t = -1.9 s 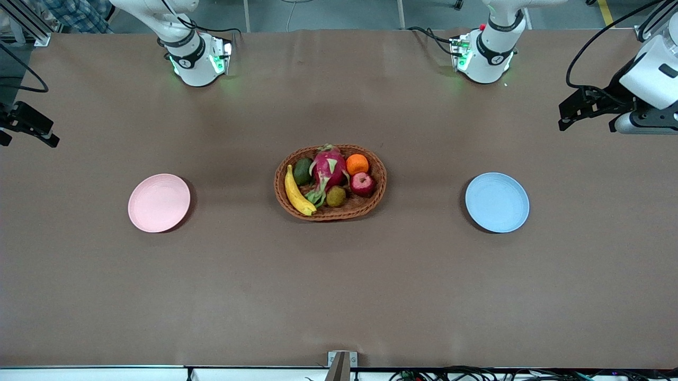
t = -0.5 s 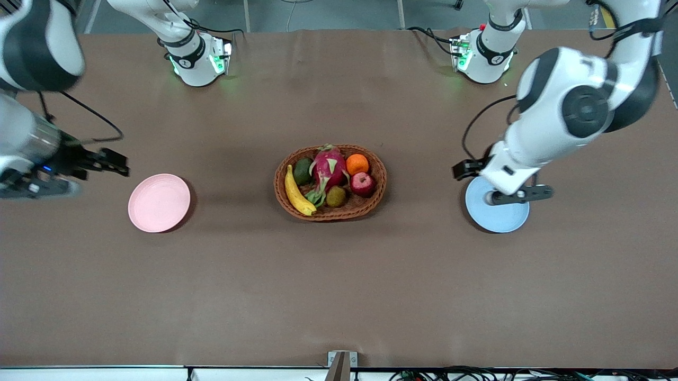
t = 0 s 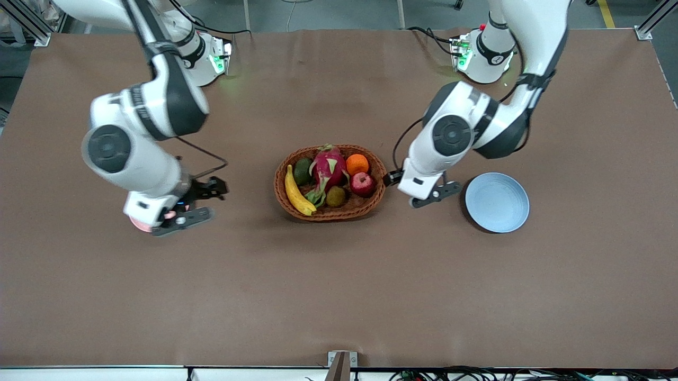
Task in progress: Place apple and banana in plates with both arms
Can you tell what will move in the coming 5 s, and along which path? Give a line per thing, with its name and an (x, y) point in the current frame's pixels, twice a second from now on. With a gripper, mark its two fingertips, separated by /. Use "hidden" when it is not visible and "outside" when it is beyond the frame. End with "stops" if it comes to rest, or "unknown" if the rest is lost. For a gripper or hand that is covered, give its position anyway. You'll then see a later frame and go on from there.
red apple: (362, 184) (362, 184) (364, 184) (373, 181) (381, 178) (421, 180) (478, 188) (503, 195) stops
robot's left gripper: (392, 182)/(421, 171) (363, 187)/(386, 173) (353, 192)/(374, 176) (353, 191)/(369, 179) (360, 190)/(377, 176) (414, 194)/(434, 180) (477, 203)/(497, 189) (500, 206)/(518, 193) (493, 209)/(510, 197) (492, 211)/(514, 196) (500, 210)/(526, 194)
robot's right gripper: (185, 208)/(219, 197) (258, 214)/(281, 203) (281, 215)/(299, 205) (291, 210)/(309, 200) (296, 211)/(314, 200) (298, 212)/(314, 202) (299, 213)/(314, 204) (300, 213)/(311, 206) (300, 214)/(311, 206) (300, 216)/(310, 209) (248, 221)/(261, 215)

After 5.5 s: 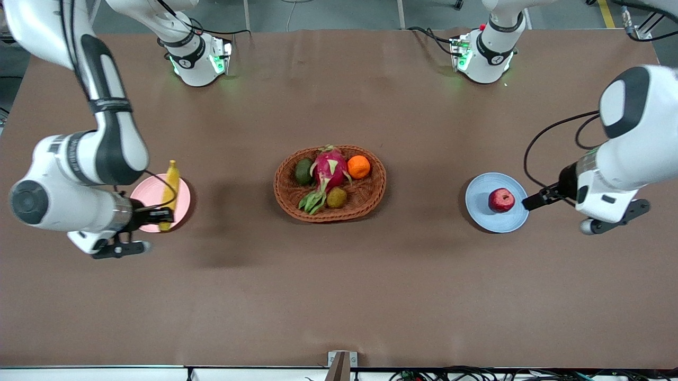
yellow banana: (169, 195) (149, 188) (155, 194) (164, 199) stops
robot's left gripper: (525, 205)/(556, 191) (562, 173)/(602, 165) (581, 145)/(628, 143) (577, 139)/(623, 137) (574, 138)/(620, 137) stops
robot's right gripper: (160, 221)/(173, 219) (133, 211)/(146, 210) (143, 215)/(155, 214) (137, 215)/(158, 214) (82, 207)/(117, 206) (31, 164)/(73, 165) (5, 168)/(50, 170) outside/(46, 171) (0, 159)/(46, 162) stops

